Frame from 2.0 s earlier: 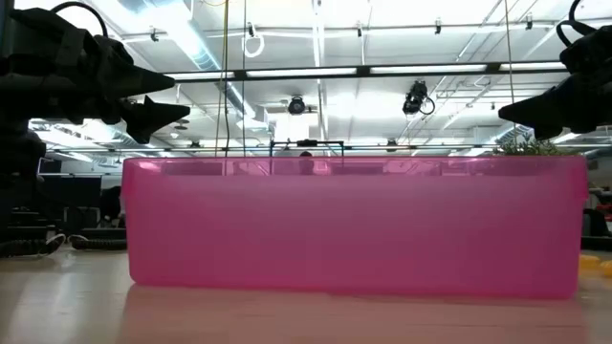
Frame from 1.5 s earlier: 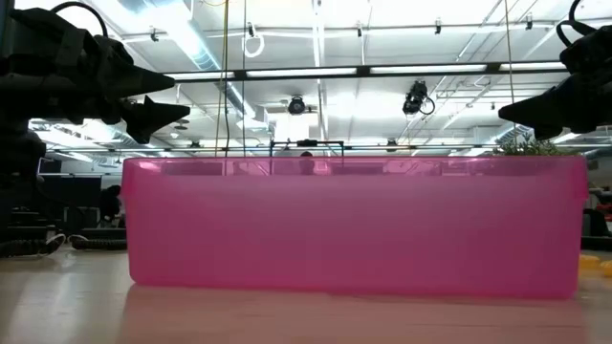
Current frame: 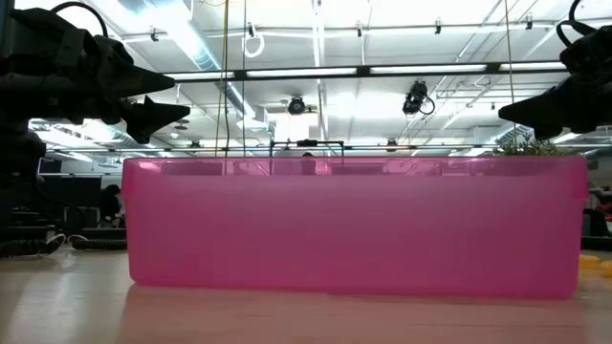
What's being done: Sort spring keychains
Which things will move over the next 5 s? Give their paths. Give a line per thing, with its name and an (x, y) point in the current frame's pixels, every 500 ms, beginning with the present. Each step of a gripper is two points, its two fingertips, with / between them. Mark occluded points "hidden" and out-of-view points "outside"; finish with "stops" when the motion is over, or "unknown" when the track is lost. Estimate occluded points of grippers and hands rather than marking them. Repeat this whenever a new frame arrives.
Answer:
right gripper: (498, 112)/(500, 116) (498, 112)/(500, 116) (498, 112)/(500, 116) (498, 112)/(500, 116) (499, 104)/(504, 113) (504, 66)/(520, 102) (510, 29)/(537, 91) (531, 2)/(550, 65) (541, 0)/(558, 45) (544, 0)/(563, 23) (511, 0)/(544, 23)

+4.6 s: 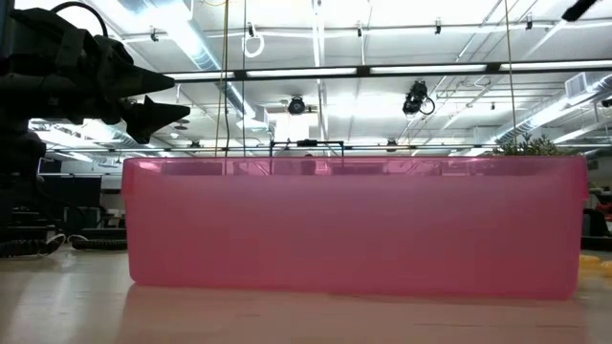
right gripper: (545, 0)/(564, 18) (502, 0)/(538, 24) (455, 75)/(459, 79) (449, 122)/(454, 126) (448, 181)/(453, 183) (474, 231)/(478, 230) (480, 247)/(484, 247) (464, 219)/(468, 219) (445, 182)/(449, 183) (417, 149)/(421, 151) (387, 116)/(391, 120)

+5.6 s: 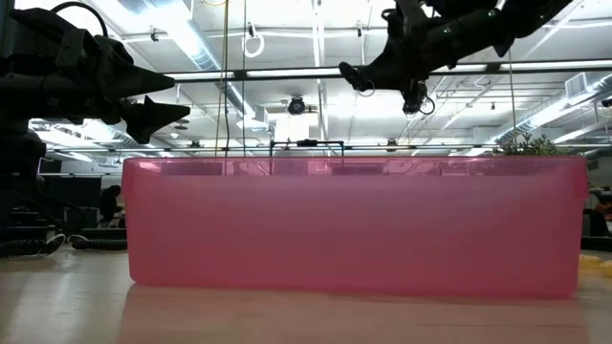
right gripper: (352, 77)/(356, 82) (350, 83)/(354, 90) (348, 88)/(352, 98) (345, 68)/(348, 80) (343, 32)/(345, 42) (341, 0)/(345, 7) outside outside outside outside outside

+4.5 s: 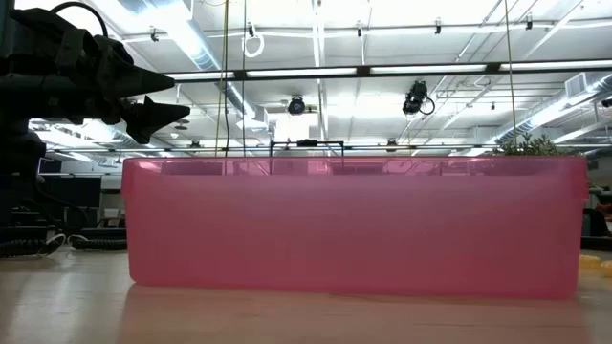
black spring keychain: hidden hidden hidden (606, 20) hidden hidden (326, 25) (325, 48) (334, 90) (342, 132) hidden
right gripper: outside outside outside outside outside outside (331, 20)/(334, 25) (327, 37)/(330, 43) (331, 56)/(336, 64) (336, 75)/(341, 84) (367, 92)/(375, 104)

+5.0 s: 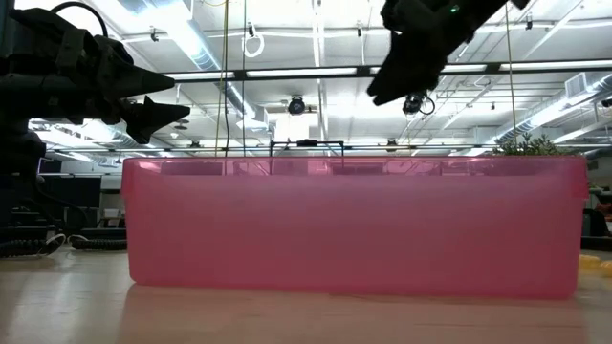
right gripper: (367, 92)/(375, 104) (451, 107)/(461, 122) (499, 154)/(507, 167) (533, 206)/(539, 215) (552, 250)/(555, 253) (551, 246)/(555, 246) (504, 158)/(509, 160) (458, 70)/(463, 74) (435, 36)/(442, 40) (420, 15)/(440, 43) (413, 0)/(443, 41)

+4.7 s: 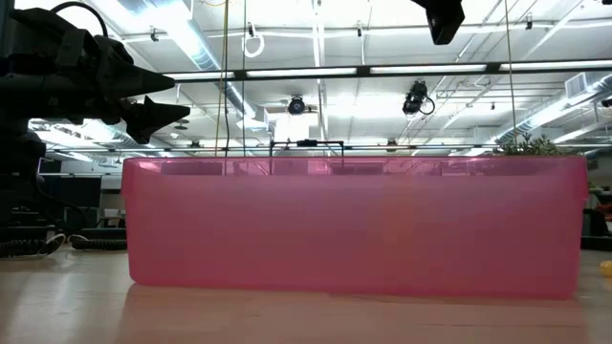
yellow spring keychain: (608, 269) (608, 269) (608, 269) (608, 269) (608, 253) hidden hidden hidden (371, 41) hidden hidden
right gripper: (411, 0)/(440, 44) (414, 0)/(445, 38) (483, 57)/(491, 88) (567, 153)/(549, 159) (607, 243)/(600, 234) (610, 253)/(610, 248) (519, 175)/(519, 178) (403, 79)/(403, 89) (332, 21)/(346, 42) (327, 19)/(375, 58) (324, 18)/(393, 67)

